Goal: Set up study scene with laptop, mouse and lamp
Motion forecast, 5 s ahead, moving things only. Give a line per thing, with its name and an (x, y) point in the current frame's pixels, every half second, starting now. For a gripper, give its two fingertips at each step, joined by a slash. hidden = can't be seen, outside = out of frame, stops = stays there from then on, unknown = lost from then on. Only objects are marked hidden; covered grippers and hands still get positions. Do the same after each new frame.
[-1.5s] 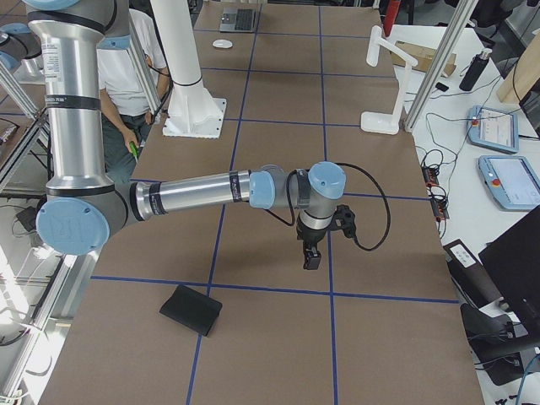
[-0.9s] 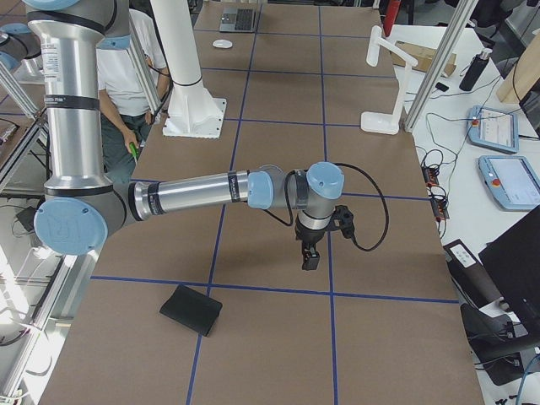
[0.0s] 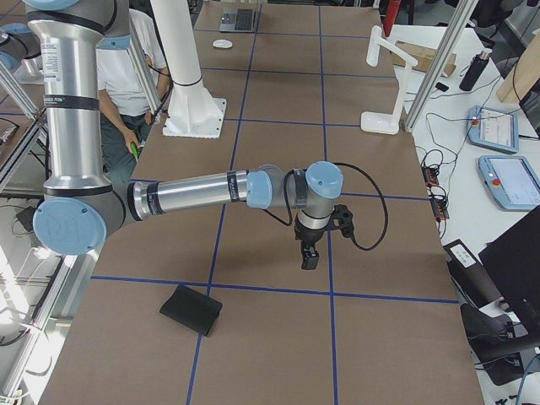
robot's right gripper: (299, 241)/(305, 267) (298, 240)/(304, 267) (297, 239)/(304, 266) (298, 236)/(304, 263) (299, 231)/(305, 258) (300, 230)/(307, 257) (301, 227)/(309, 253) stops

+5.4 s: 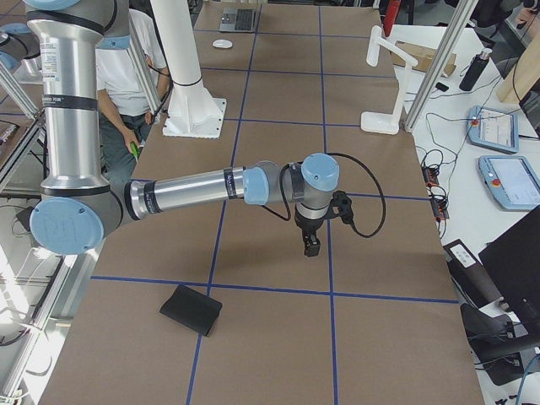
grey laptop: (242, 18) (242, 18) (260, 17) (280, 16) (296, 21) (298, 46) (300, 71) (302, 91) (307, 96) (311, 102) (317, 106)
robot's left gripper: outside outside outside outside outside outside (317, 14)/(319, 14) (314, 41)/(315, 41) (314, 54)/(315, 54) (322, 64)/(323, 64) (332, 71)/(333, 71)
robot's right gripper: (300, 227)/(308, 253) (300, 225)/(308, 252) (300, 225)/(308, 251) (300, 227)/(307, 254) (301, 227)/(309, 254) (307, 226)/(315, 252) (315, 225)/(324, 251) (315, 226)/(323, 252) stops

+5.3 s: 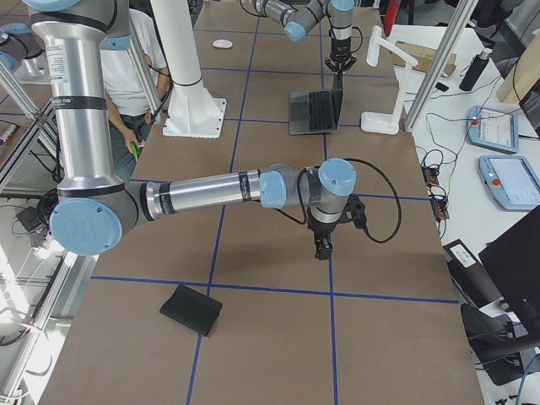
robot's left gripper: (334, 72)/(335, 72) (332, 73)/(339, 72) (316, 62)/(336, 60) (292, 36)/(310, 38) (277, 18)/(287, 24) (276, 4)/(279, 13) outside/(281, 6) outside/(281, 4) outside/(280, 1) stops
robot's right gripper: (311, 229)/(319, 256) (310, 230)/(318, 257) (311, 229)/(318, 256) (312, 225)/(318, 252) (304, 228)/(314, 254) (279, 263)/(295, 288) (246, 291)/(263, 316) (216, 301)/(228, 327) (205, 307)/(215, 329) stops

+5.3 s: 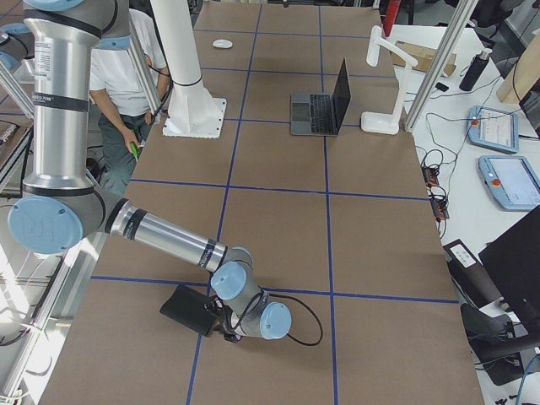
black mouse pad: (192, 310) (192, 310) (192, 310) (191, 309) (189, 307) (188, 306) (189, 305) (193, 300) (205, 287) (246, 253) (267, 221)
robot's right gripper: (205, 309)/(215, 327) (203, 309)/(213, 326) (201, 309)/(211, 326) (197, 309)/(205, 324) (199, 305)/(206, 318) (202, 304)/(207, 314) (206, 306)/(206, 307) (210, 298)/(211, 299) (218, 274)/(219, 274) (260, 235)/(260, 235) (289, 198)/(289, 198)

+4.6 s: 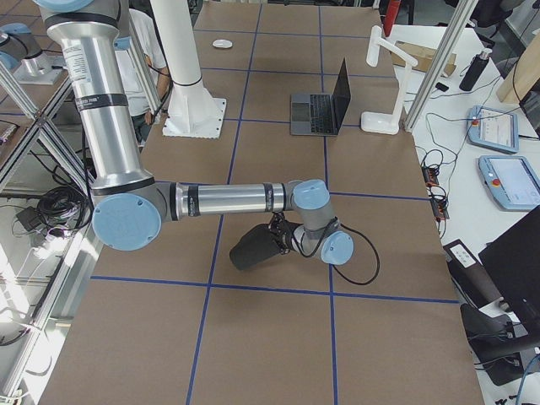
black mouse pad: (255, 246) (270, 215) (285, 185) (294, 166) (295, 164) stops
robot's left gripper: outside outside outside outside outside outside outside outside outside/(279, 1) outside/(273, 5) (276, 3)/(273, 13)
robot's right gripper: (267, 229)/(267, 229) (292, 191)/(292, 191) (297, 163)/(297, 163) (307, 146)/(307, 146) (308, 138)/(308, 139) (317, 125)/(315, 144) (330, 121)/(328, 142) (331, 136)/(327, 157) (330, 149)/(322, 171) (326, 165)/(323, 190) (325, 187)/(330, 212)

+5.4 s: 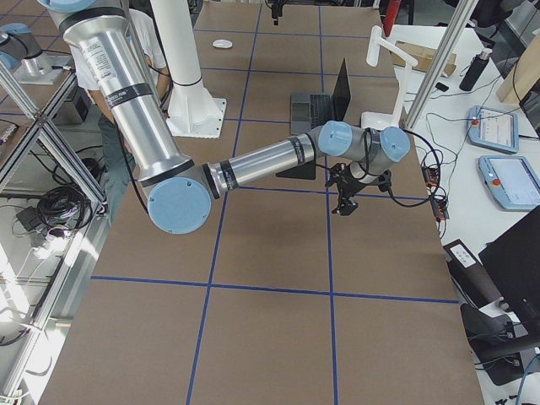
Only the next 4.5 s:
robot's left gripper: (273, 9)/(269, 17) (260, 6)/(258, 13) (248, 16)/(246, 25) (242, 23)/(240, 31) (235, 27)/(234, 35) (229, 30)/(226, 39) (225, 30)/(222, 38) (222, 30)/(220, 38) (218, 32)/(216, 40) (217, 32)/(215, 40)

